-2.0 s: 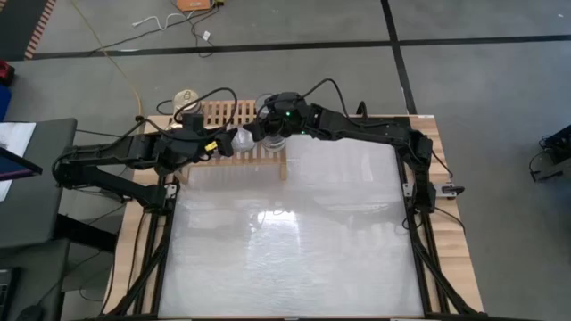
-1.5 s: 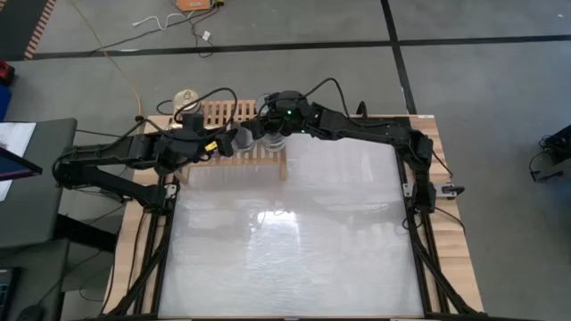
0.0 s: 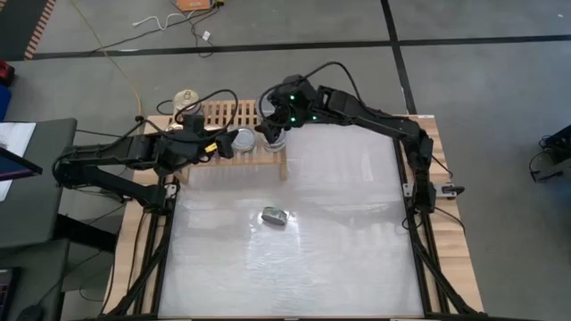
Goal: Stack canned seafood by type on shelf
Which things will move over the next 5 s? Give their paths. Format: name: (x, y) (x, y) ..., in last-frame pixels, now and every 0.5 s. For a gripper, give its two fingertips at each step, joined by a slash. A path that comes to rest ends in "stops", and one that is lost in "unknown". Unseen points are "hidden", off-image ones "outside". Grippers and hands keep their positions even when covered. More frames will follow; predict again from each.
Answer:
silver can with green label: (274, 216) (271, 215) (268, 214) (265, 213) (265, 214) (265, 214) (259, 211) (265, 213) (267, 214) (262, 214) (257, 213)
robot's left gripper: (228, 128)/(237, 130) (228, 128)/(237, 130) (233, 135)/(242, 138) (246, 185)/(255, 192) (245, 204)/(251, 215) (231, 197)/(237, 209) (226, 207)/(231, 220) (225, 207)/(230, 219) stops
robot's right gripper: (255, 129)/(264, 122) (255, 130)/(263, 123) (260, 148)/(268, 140) (305, 200)/(311, 187) (327, 223)/(330, 211) (297, 225)/(302, 212) (269, 213)/(276, 201) (264, 209)/(271, 197) (264, 215)/(269, 202) stops

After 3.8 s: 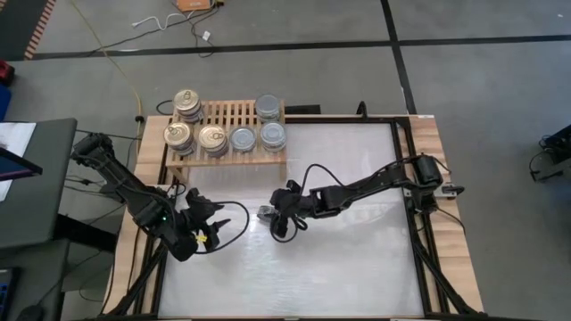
silver can with green label: (269, 214) (264, 214) (259, 213) (256, 213) (257, 213) (258, 214) (258, 213) (259, 215) (258, 214) hidden hidden
robot's right gripper: (264, 214)/(270, 201) (262, 217)/(266, 204) (266, 214)/(270, 200) (263, 217)/(268, 204) (267, 214)/(272, 201) (265, 213)/(272, 202) (264, 214)/(274, 201) (258, 213)/(270, 200) (251, 212)/(265, 196) (247, 217)/(261, 201) (260, 216)/(266, 209)

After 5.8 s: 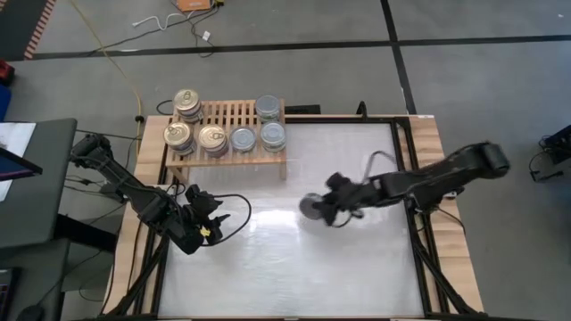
silver can with green label: (312, 206) (325, 189) (335, 171) (336, 160) (330, 173) (313, 190) (283, 194) (271, 196) (269, 196) (270, 195) (265, 185)
robot's left gripper: (224, 203)/(230, 214) (224, 203)/(230, 214) (225, 201)/(232, 210) (225, 201)/(232, 210) (231, 205)/(238, 212) (257, 200)/(262, 204) (263, 195)/(266, 197) (262, 195)/(266, 197) (264, 192)/(267, 195) stops
robot's right gripper: (311, 206)/(315, 201) (337, 185)/(338, 185) (335, 167)/(338, 171) (340, 157)/(343, 161) (332, 170)/(335, 173) (320, 189)/(322, 189) (285, 191)/(288, 189) (273, 194)/(276, 192) stops

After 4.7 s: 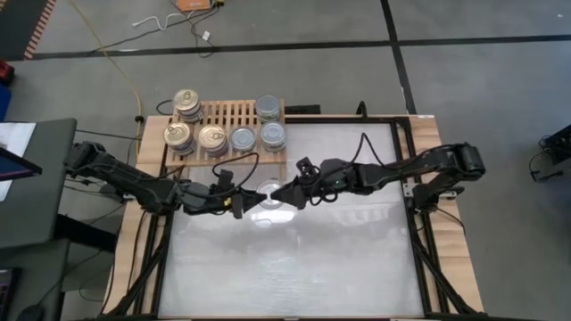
silver can with green label: (270, 194) (261, 178) (254, 164) (247, 150) (240, 136) stops
robot's left gripper: (265, 193)/(267, 195) (256, 179)/(258, 181) (230, 153)/(231, 150) (240, 148)/(241, 144) (238, 142)/(237, 136) (237, 139)/(237, 133) (236, 137)/(236, 132) (238, 139)/(239, 134) stops
robot's right gripper: (271, 196)/(275, 191) (278, 194)/(283, 188) (311, 181)/(325, 168) (315, 184)/(328, 168) (319, 186)/(332, 169) (319, 186)/(332, 169) (320, 186)/(333, 169) (320, 186)/(333, 169) (321, 193)/(332, 174) stops

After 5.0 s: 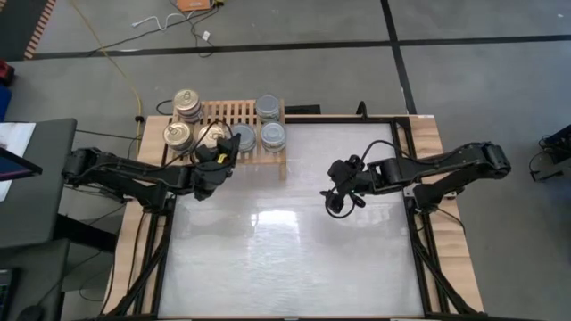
robot's left gripper: (238, 143)/(240, 133) (243, 143)/(243, 133) (247, 144)/(248, 134) (244, 148)/(245, 138) (244, 145)/(244, 135) (243, 143)/(244, 133) (244, 148)/(246, 138) (242, 149)/(243, 137) (243, 152)/(244, 140) (246, 156)/(250, 148) (256, 192)/(257, 209)
robot's right gripper: (320, 193)/(331, 175) (320, 193)/(332, 175) (320, 195)/(332, 177) (320, 197)/(332, 179) (320, 200)/(331, 183) (319, 204)/(330, 186) (319, 205)/(330, 187) (318, 207)/(329, 188) (317, 206)/(328, 188) (317, 206)/(327, 188) (327, 204)/(329, 181)

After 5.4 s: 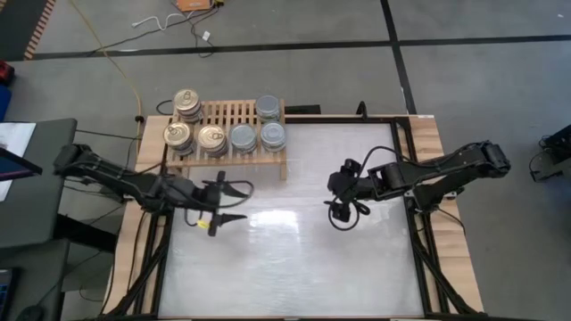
robot's left gripper: (250, 198)/(248, 217) (228, 188)/(226, 205) (222, 180)/(221, 198) (225, 185)/(224, 202) stops
robot's right gripper: (324, 202)/(330, 180) (317, 201)/(324, 180) (315, 201)/(322, 180) (315, 201)/(322, 180) (315, 201)/(322, 180) (315, 201)/(322, 180) (315, 201)/(322, 180) (315, 202)/(323, 181) (314, 207)/(321, 186) (324, 201)/(329, 182) (344, 193)/(346, 173)

